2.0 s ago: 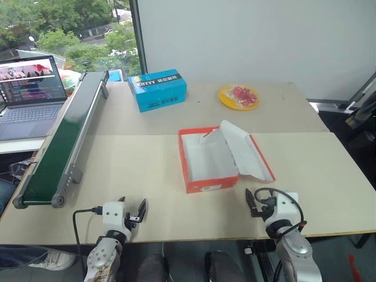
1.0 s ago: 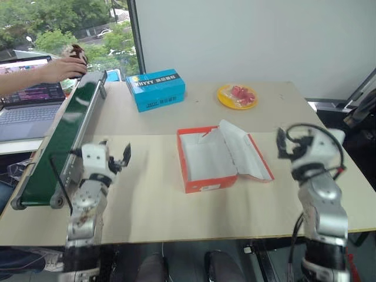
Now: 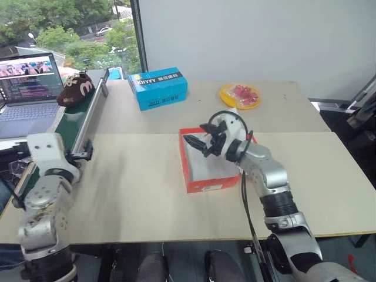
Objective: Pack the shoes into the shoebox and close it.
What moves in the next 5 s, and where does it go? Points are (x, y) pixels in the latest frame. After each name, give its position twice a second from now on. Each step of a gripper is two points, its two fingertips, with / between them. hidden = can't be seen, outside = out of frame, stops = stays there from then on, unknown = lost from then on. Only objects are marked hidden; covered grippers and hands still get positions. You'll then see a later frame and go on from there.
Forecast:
brown shoe with white laces: (76, 90) (67, 106) (53, 124) (47, 145) (63, 153) (143, 113) (176, 118) (190, 113) (200, 99) (218, 147) (222, 151)
red shoebox with hinged lid: (220, 157) (220, 157) (220, 157) (221, 158) (229, 158) (220, 157) (220, 157) (220, 157) (220, 157) (220, 157) (225, 158)
left gripper: (58, 140)/(89, 139) (28, 150)/(56, 151) (31, 132)/(55, 139) (37, 139)/(52, 147) (56, 149)/(71, 157) (133, 112)/(146, 118) (167, 118)/(179, 122) (180, 116)/(193, 119) (160, 120)/(176, 125) (159, 139)/(176, 144) (156, 137)/(172, 141)
right gripper: (183, 136)/(199, 126) (173, 147)/(187, 133) (174, 152)/(189, 137) (177, 154)/(192, 139) (178, 155)/(193, 140) (178, 144)/(194, 133) (187, 107)/(193, 115) (194, 105)/(199, 107) (207, 92)/(211, 96) (220, 137)/(223, 135) (207, 120)/(217, 113)

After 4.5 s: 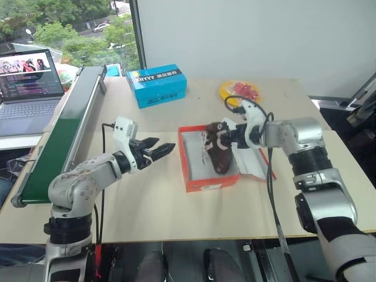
brown shoe with white laces: (218, 147) (222, 151) (225, 154) stops
brown shoe with white laces: hidden hidden hidden hidden hidden hidden (32, 49) (74, 67) (79, 83) (73, 99) (63, 116)
red shoebox with hinged lid: (220, 157) (225, 158) (230, 158) stops
left gripper: (159, 139)/(176, 144) (156, 137)/(172, 141) (152, 134)/(169, 139) (127, 134)/(147, 137) (86, 142)/(111, 144) (61, 147)/(91, 147) (62, 145)/(91, 145) (64, 142)/(94, 141) (43, 149)/(74, 148) (27, 148)/(55, 147) (34, 142)/(62, 140)
right gripper: (220, 137)/(223, 135) (207, 120)/(217, 113) (195, 103)/(211, 91) (185, 108)/(202, 95) (176, 130)/(192, 119) (174, 141)/(189, 130) (181, 137)/(196, 127) (182, 137)/(197, 127) (170, 143)/(184, 129) (166, 145)/(179, 129) (169, 149)/(182, 133)

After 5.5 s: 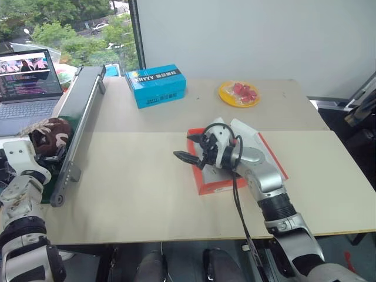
brown shoe with white laces: (51, 138) (65, 107) (111, 81) (162, 79) (183, 80) (183, 86) (183, 92) (184, 90) (194, 96) (197, 90) (215, 126)
left gripper: (46, 143)/(63, 146) (59, 115)/(72, 115) (105, 90)/(116, 90) (154, 87)/(164, 87) (174, 88)/(184, 88) (175, 92)/(185, 93) (176, 97)/(186, 98) (176, 95)/(185, 97) (187, 102)/(197, 104) (175, 97)/(199, 100) (128, 99)/(152, 106)
right gripper: (173, 153)/(186, 137) (174, 153)/(187, 137) (181, 127)/(192, 123) (194, 98)/(201, 108) (200, 85)/(205, 100) (204, 82)/(208, 98) (207, 79)/(210, 95) (209, 79)/(213, 95) (206, 77)/(210, 90) (209, 78)/(213, 85) (220, 110)/(223, 109)

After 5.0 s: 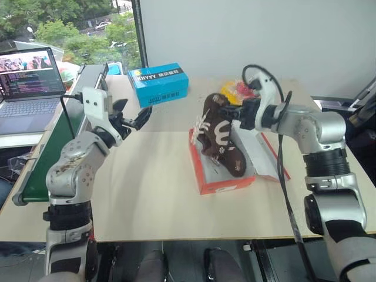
brown shoe with white laces: (215, 126) (220, 153) (214, 162) (215, 164) (214, 163) (217, 164) (215, 164) (216, 164) hidden hidden hidden
red shoebox with hinged lid: (231, 158) (231, 158) (231, 158) (231, 158) (232, 158) (234, 158) (233, 158) (233, 157) (229, 157) (224, 158) (224, 158)
left gripper: (128, 99)/(152, 106) (127, 110)/(152, 117) (125, 113)/(151, 118) (133, 113)/(157, 120) (154, 115)/(175, 127) (187, 135)/(195, 156) (193, 139)/(199, 162) (187, 139)/(194, 161) (187, 137)/(195, 159) (187, 136)/(196, 158) (186, 139)/(195, 161)
right gripper: (220, 110)/(223, 109) (222, 139)/(226, 137) (211, 147)/(215, 144) (204, 154)/(212, 144) (219, 144)/(232, 133) (275, 172)/(278, 170) (274, 213)/(273, 204) (267, 183)/(267, 176) (244, 165)/(246, 161) (222, 147)/(224, 146) (226, 156)/(233, 153)

